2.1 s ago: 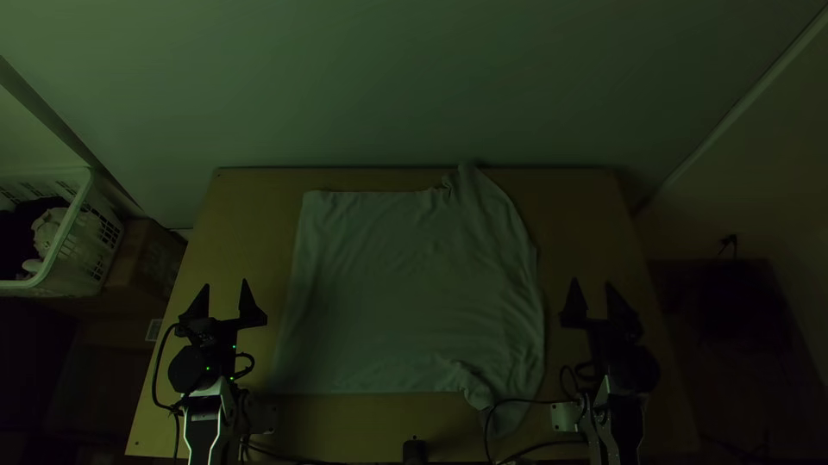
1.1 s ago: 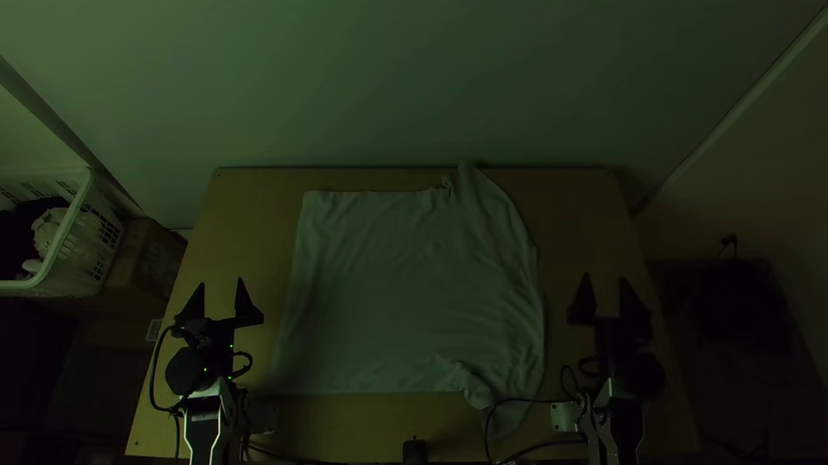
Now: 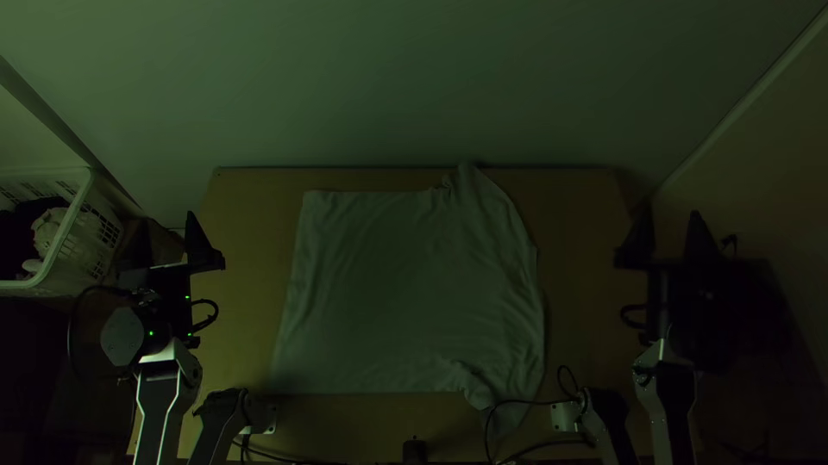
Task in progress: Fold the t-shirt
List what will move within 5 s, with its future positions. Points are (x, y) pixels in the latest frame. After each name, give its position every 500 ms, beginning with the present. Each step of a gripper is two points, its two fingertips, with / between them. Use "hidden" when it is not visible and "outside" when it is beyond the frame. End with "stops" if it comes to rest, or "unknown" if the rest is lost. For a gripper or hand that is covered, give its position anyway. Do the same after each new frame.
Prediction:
robot's left gripper: (149, 213)/(200, 205) (151, 159)/(201, 151) (191, 131)/(235, 126) (227, 144)/(265, 140) (251, 171)/(284, 165) (262, 179)/(294, 174) (269, 182)/(300, 177) (279, 186)/(309, 183) (292, 196)/(321, 195) (295, 194)/(324, 193) (287, 189)/(317, 188)
robot's right gripper: (645, 198)/(695, 206) (628, 138)/(677, 143) (576, 105)/(620, 108) (537, 117)/(572, 122) (506, 147)/(537, 153) (497, 174)/(526, 181) (487, 190)/(514, 196) (487, 191)/(515, 197) (488, 191)/(515, 197) (489, 191)/(516, 198) (500, 183)/(528, 190)

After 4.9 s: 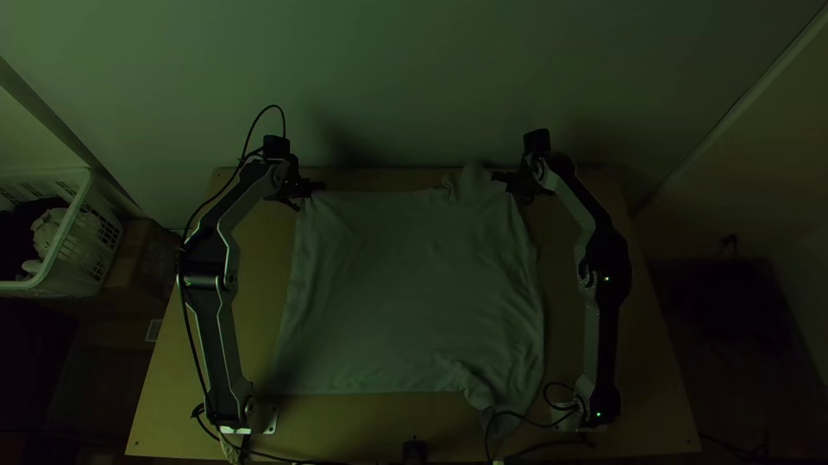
white t-shirt: (415, 294) (417, 294) (417, 298) (416, 305) (415, 312) stops
robot's left gripper: (290, 191)/(320, 190) (282, 195)/(313, 193) (278, 202)/(309, 201) (273, 216)/(306, 215) (270, 239)/(303, 239) (272, 250)/(304, 250) (264, 241)/(298, 241) (251, 263)/(288, 266) (253, 314)/(288, 327) (250, 333)/(283, 349) (250, 353)/(280, 373)
robot's right gripper: (496, 185)/(524, 192) (504, 182)/(533, 188) (506, 194)/(536, 200) (507, 212)/(538, 217) (507, 236)/(540, 240) (507, 264)/(539, 266) (513, 256)/(546, 259) (518, 278)/(553, 280) (516, 309)/(553, 308) (517, 342)/(555, 339) (519, 355)/(557, 353)

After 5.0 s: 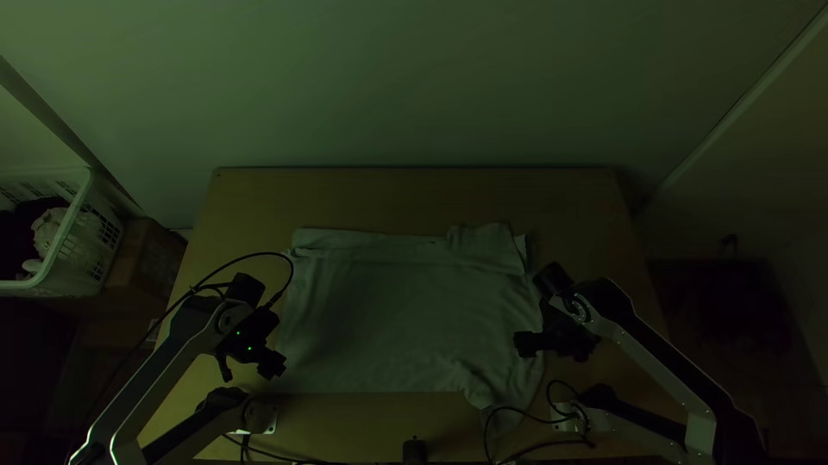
white t-shirt: (414, 316) (414, 316) (414, 316) (414, 316) (414, 316) (415, 315) (417, 311) (418, 304) (419, 290) (417, 277) (415, 269)
robot's left gripper: (250, 353)/(280, 373) (250, 365)/(275, 389) (258, 367)/(278, 396) (263, 367)/(282, 397) (263, 364)/(283, 393) (263, 360)/(284, 388) (260, 346)/(283, 371) (254, 325)/(279, 348) (256, 293)/(283, 315) (259, 264)/(286, 284) (262, 244)/(290, 263)
robot's right gripper: (519, 355)/(557, 353) (521, 364)/(558, 361) (522, 364)/(560, 361) (523, 368)/(559, 366) (517, 388)/(553, 381) (513, 386)/(547, 378) (520, 356)/(554, 353) (524, 341)/(559, 338) (524, 316)/(560, 315) (523, 284)/(557, 285) (520, 253)/(554, 256)

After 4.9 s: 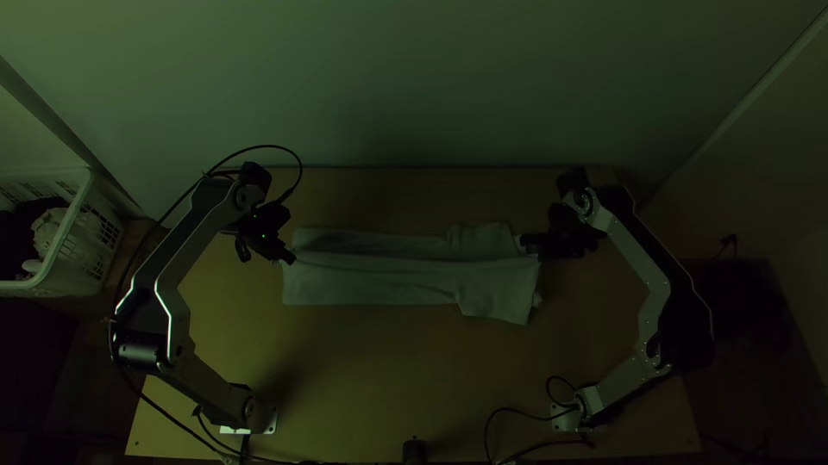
white t-shirt: (415, 270) (414, 264) (414, 261) (414, 261) (414, 261) (414, 261) (417, 261) (415, 261) (364, 259) (344, 256) (362, 252)
robot's left gripper: (260, 248)/(288, 267) (267, 230)/(294, 248) (271, 229)/(298, 243) (261, 229)/(286, 231) (269, 256)/(291, 256) (279, 259)/(299, 257) (315, 256)/(336, 256) (323, 256)/(345, 256) (264, 253)/(290, 250) (244, 239)/(274, 239) (282, 220)/(315, 225)
robot's right gripper: (521, 258)/(555, 260) (513, 243)/(545, 245) (522, 225)/(553, 229) (537, 212)/(571, 216) (545, 202)/(581, 209) (549, 206)/(585, 213) (549, 209)/(585, 216) (543, 218)/(579, 225) (540, 226)/(576, 232) (536, 225)/(571, 232) (557, 222)/(593, 232)

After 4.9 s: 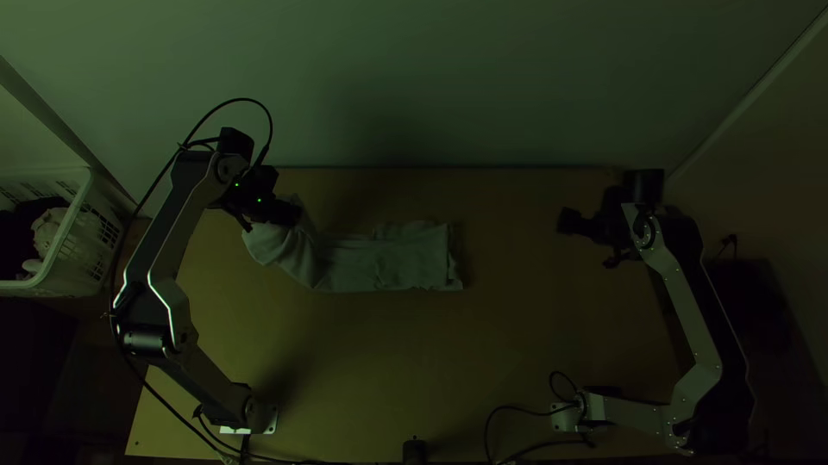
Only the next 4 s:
white t-shirt: (357, 252) (382, 252) (399, 258) (404, 259) stops
robot's left gripper: (274, 222)/(307, 227) (323, 215)/(356, 225) (379, 231)/(410, 245) (431, 228)/(461, 243) (414, 205)/(446, 218) (322, 145)/(361, 152) (196, 144)/(244, 144) (142, 200)/(198, 196) (181, 262)/(230, 258)
robot's right gripper: (554, 220)/(590, 229) (564, 229)/(600, 240) (564, 241)/(601, 252) (541, 254)/(576, 263) (542, 239)/(577, 247) (564, 185)/(604, 188) (623, 152)/(674, 154) (636, 203)/(690, 203) (597, 249)/(643, 248)

